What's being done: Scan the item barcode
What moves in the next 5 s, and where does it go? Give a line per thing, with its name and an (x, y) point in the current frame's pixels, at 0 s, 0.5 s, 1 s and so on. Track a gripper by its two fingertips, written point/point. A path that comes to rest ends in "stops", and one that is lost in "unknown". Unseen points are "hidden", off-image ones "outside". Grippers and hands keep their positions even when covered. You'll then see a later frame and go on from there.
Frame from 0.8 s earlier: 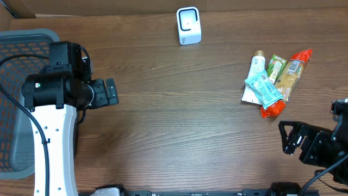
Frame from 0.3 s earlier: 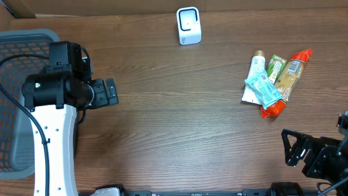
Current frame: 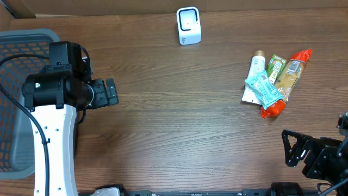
robot's right gripper: (284, 132)/(320, 138) (284, 132)/(320, 138) (285, 133)/(321, 139) (305, 147)/(345, 156) (300, 144)/(338, 156) (316, 99)/outside (295, 93)/(326, 97) (280, 103)/(310, 102) (256, 110)/(283, 109) stops

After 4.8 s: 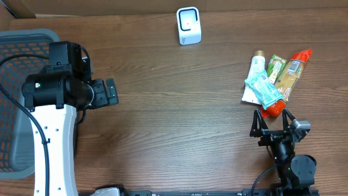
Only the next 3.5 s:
robot's left gripper: (83, 103)/(114, 95) (83, 105)/(114, 97) (73, 101)/(108, 94) (80, 105)/(113, 101) (90, 115)/(120, 112) (93, 117)/(123, 115) stops

